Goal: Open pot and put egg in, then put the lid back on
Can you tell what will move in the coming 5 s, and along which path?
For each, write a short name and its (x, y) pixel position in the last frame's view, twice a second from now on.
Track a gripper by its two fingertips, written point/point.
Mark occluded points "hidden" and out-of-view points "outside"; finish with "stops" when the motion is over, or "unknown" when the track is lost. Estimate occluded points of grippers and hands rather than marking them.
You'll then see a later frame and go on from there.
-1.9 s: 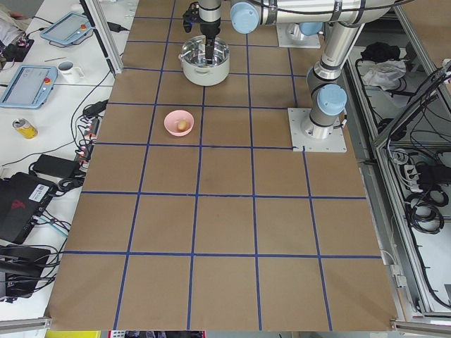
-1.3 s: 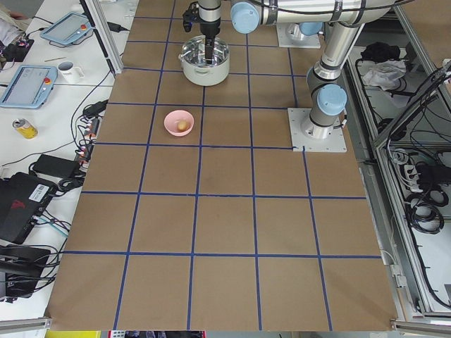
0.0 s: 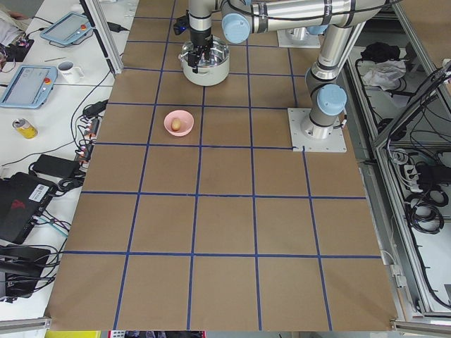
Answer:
glass pot lid: (205, 51) (205, 51) (205, 51) (205, 48) (205, 43) (205, 38) (212, 22) (219, 5) (221, 0) stops
robot's left gripper: (196, 72)/(206, 60) (190, 80)/(206, 71) (180, 86)/(199, 82) (173, 100)/(192, 97) (168, 106)/(187, 103) (166, 108)/(184, 106) (165, 113)/(183, 111) (168, 117)/(183, 116) (169, 119)/(184, 117) (171, 121)/(186, 120) (172, 123)/(187, 121)
robot's right gripper: (196, 26)/(200, 16) (199, 42)/(202, 31) (202, 50)/(206, 39) (203, 50)/(205, 42) (204, 48)/(205, 42) (204, 35)/(206, 29) (210, 7)/(212, 1) outside stops

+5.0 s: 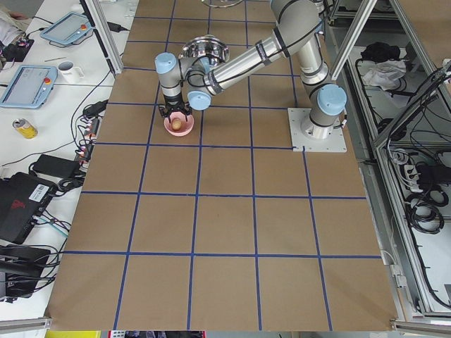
brown egg: (176, 124) (177, 124) (177, 125) (178, 125) (179, 125) (180, 123) (180, 112) (182, 98) (192, 72) (201, 45) (203, 51)
robot's left gripper: (172, 123)/(187, 121) (172, 124)/(188, 122) (173, 125)/(188, 123) (174, 126)/(189, 124) (176, 127)/(188, 126) (177, 128)/(186, 127) (175, 123)/(184, 122) (176, 100)/(186, 100) (185, 60)/(195, 61) (197, 46)/(206, 47) (200, 53)/(209, 54)

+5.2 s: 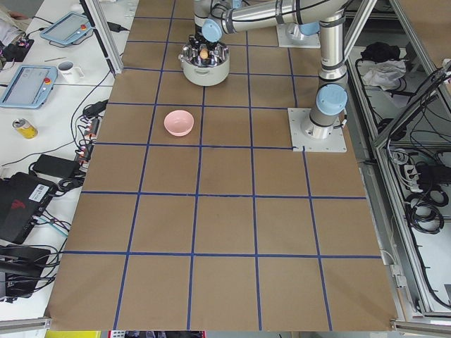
brown egg: (204, 54) (203, 57) (202, 60) stops
glass pot lid: hidden hidden hidden hidden (209, 4) (205, 28) (206, 39) (207, 47) (206, 48) stops
robot's left gripper: (200, 55)/(208, 56) (199, 59)/(207, 59) (196, 56)/(208, 57) (192, 43)/(210, 43) (193, 41)/(209, 35) (199, 49)/(209, 38) (209, 59)/(216, 46) (213, 64)/(218, 50) stops
robot's right gripper: outside outside outside outside (209, 2)/outside (203, 26)/(205, 21) (204, 41)/(206, 35) (205, 46)/(207, 40) stops

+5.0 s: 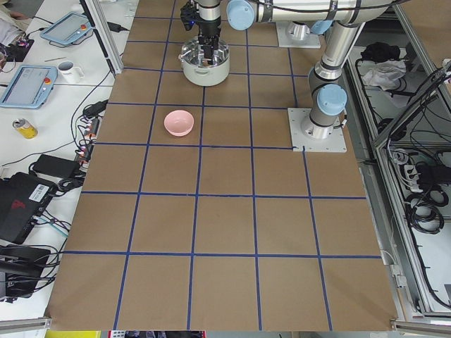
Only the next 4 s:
robot's right gripper: (203, 49)/(205, 43) (203, 49)/(205, 43) (203, 50)/(205, 42) (202, 48)/(206, 37) (205, 30)/(208, 19) (213, 2)/outside outside outside outside

